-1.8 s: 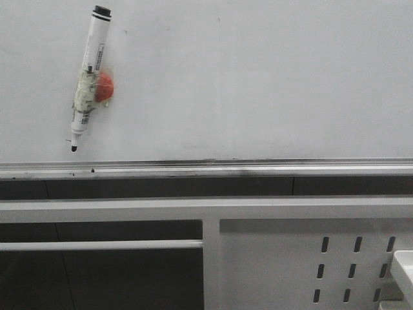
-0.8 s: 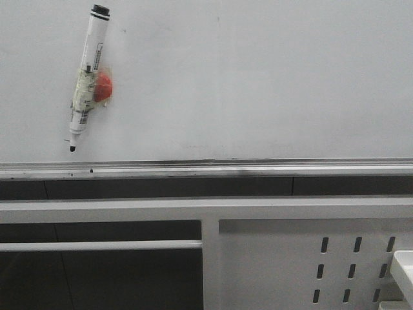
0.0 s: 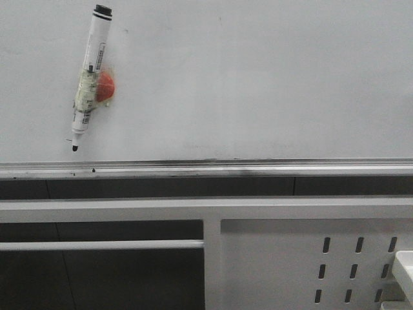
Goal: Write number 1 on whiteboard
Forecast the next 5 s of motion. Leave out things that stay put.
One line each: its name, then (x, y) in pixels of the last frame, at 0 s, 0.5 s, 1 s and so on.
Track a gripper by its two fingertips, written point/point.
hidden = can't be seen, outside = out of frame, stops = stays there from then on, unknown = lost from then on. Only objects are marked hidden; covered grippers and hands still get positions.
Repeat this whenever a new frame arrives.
white marker with taped red magnet: (90, 79) (90, 79) (90, 79) (90, 79) (84, 76) (133, 90) (168, 95) (197, 96) (196, 93) (194, 88) (209, 53)
left gripper: outside outside (61, 98)/(26, 89) (92, 120)/(60, 113) (102, 124)/(75, 120) (145, 147)/(118, 138) (164, 146)/(142, 129) (174, 138)/(160, 112) (176, 134)/(163, 109) (176, 131)/(163, 105) (118, 102)/(91, 52)
right gripper: outside outside outside outside outside outside outside (189, 80)/(212, 77) (188, 81)/(211, 78) (190, 75)/(211, 72) (211, 36)/(229, 33)

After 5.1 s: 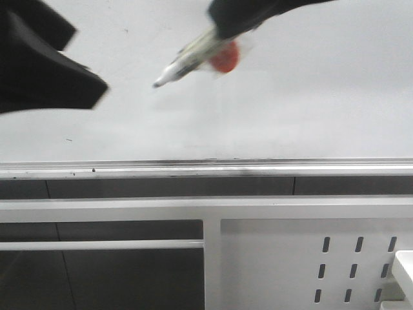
white marker with taped red magnet: (214, 44) (287, 19) (331, 0) hidden (290, 16) (268, 78) (235, 81) (182, 40) (173, 26) (173, 24) (142, 22)
left gripper: (101, 94)/(72, 37) outside outside outside outside outside (50, 86)/(44, 38) (107, 90)/(99, 55) (139, 87)/(121, 54) (152, 88)/(131, 57) (134, 79)/(110, 59)
right gripper: (216, 26)/(234, 23) outside outside outside outside (265, 87)/(283, 84) (237, 62)/(255, 60) (183, 16)/(202, 16) (178, 5)/(196, 6) (178, 4)/(196, 4) outside

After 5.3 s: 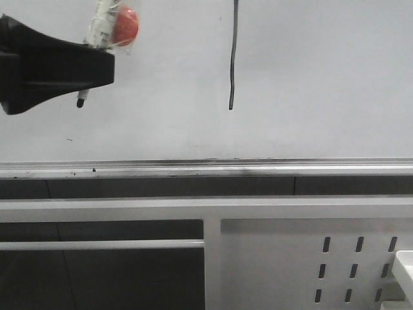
white marker with taped red magnet: (108, 16) (103, 31) (96, 49) (94, 63) (94, 73) (94, 84) (92, 89) (89, 91) stops
left gripper: (113, 68)/(88, 59) (119, 79)/(92, 74) (116, 96)/(91, 94) (116, 110)/(91, 108) (117, 121)/(91, 119) (118, 131)/(92, 129) (107, 141)/(81, 139) (90, 150)/(64, 147) (81, 157)/(54, 152) (101, 153)/(73, 147) outside

